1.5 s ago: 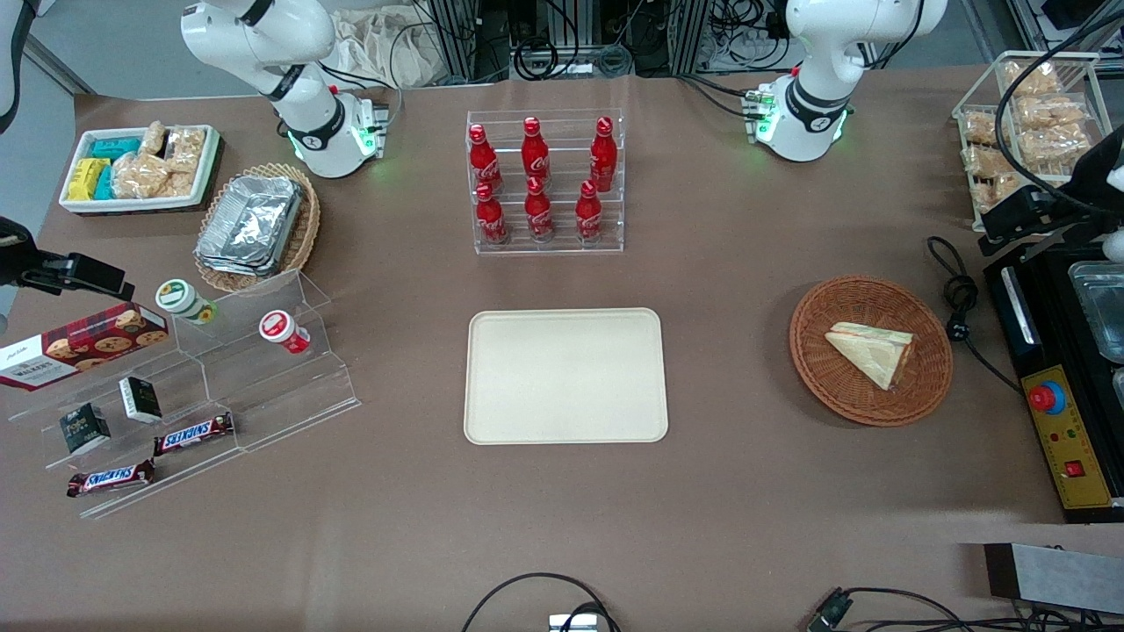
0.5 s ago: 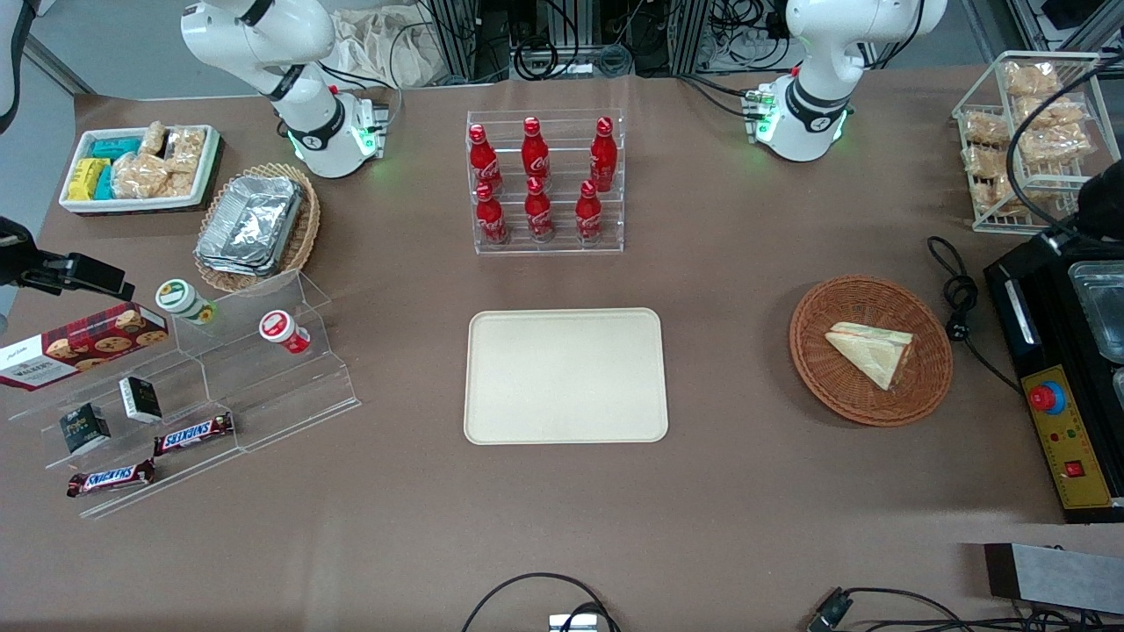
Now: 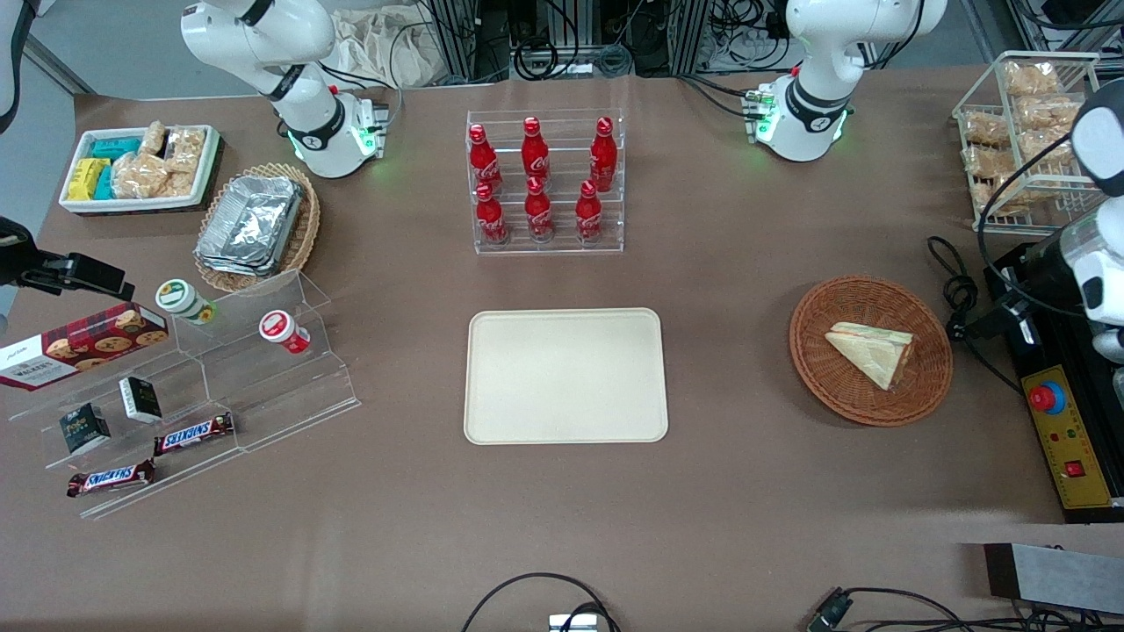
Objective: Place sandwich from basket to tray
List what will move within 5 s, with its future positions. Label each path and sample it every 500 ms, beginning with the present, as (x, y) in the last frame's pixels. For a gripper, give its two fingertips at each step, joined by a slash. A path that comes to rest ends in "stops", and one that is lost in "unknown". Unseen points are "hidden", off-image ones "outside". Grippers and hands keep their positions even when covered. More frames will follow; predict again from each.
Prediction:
triangular sandwich: (873, 351) (873, 351) (873, 351) (873, 351) (873, 351) (873, 351) (871, 353) (875, 352) (882, 325) (824, 328) (756, 343)
gripper: (970, 332)/(1011, 297) (924, 333)/(957, 302) (907, 342)/(937, 311) (898, 353)/(927, 323) (890, 360)/(918, 330) (877, 365)/(904, 337) (871, 365)/(888, 347) (879, 361)/(889, 352) (883, 333)/(897, 326) (825, 333)/(842, 328) (745, 343)/(762, 341)

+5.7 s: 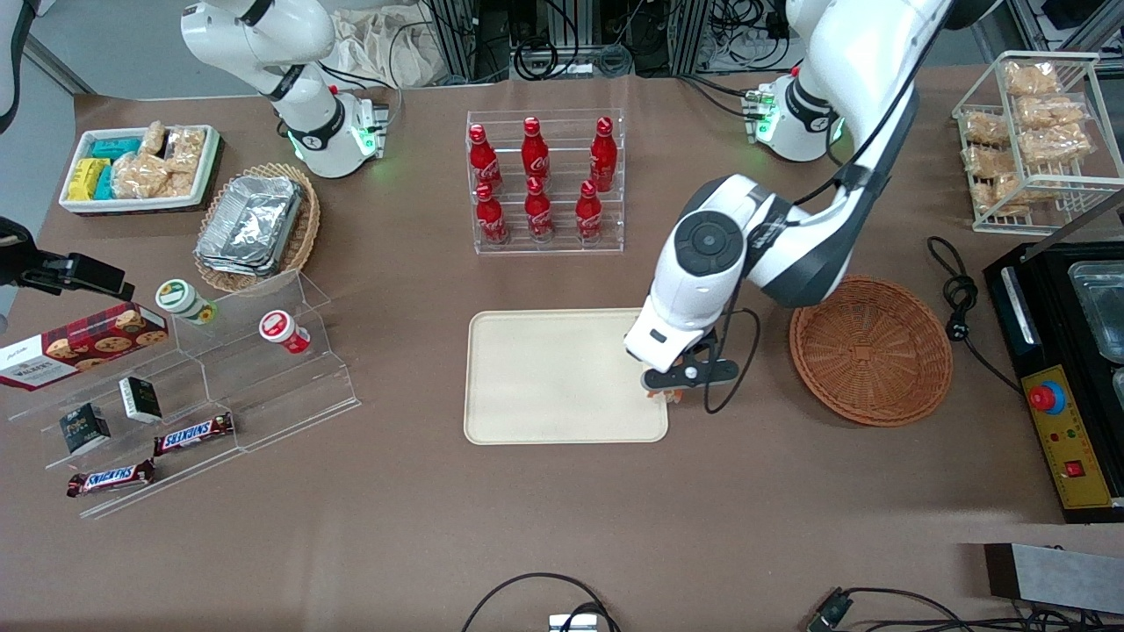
triangular sandwich: (659, 365) (638, 374) (620, 379) stops
gripper: (656, 361)/(669, 360) (635, 372)/(648, 371) (613, 378)/(627, 378) (608, 381)/(621, 381) (607, 382)/(624, 383) (594, 381)/(638, 383) (590, 387)/(637, 389) (592, 390)/(641, 391) (613, 385)/(666, 382) (680, 398)/(738, 385) (809, 413)/(869, 390)

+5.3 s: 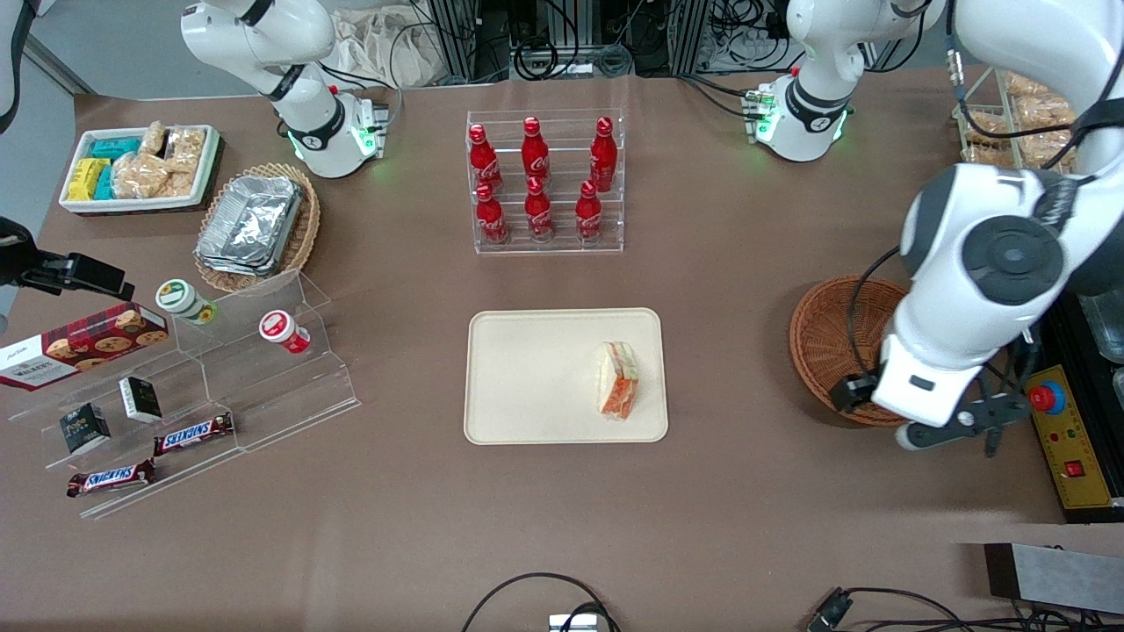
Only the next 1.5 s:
gripper: (850, 406)/(914, 386) (938, 358)/(1009, 347) (962, 291)/(1038, 283) (990, 235)/(1071, 234)

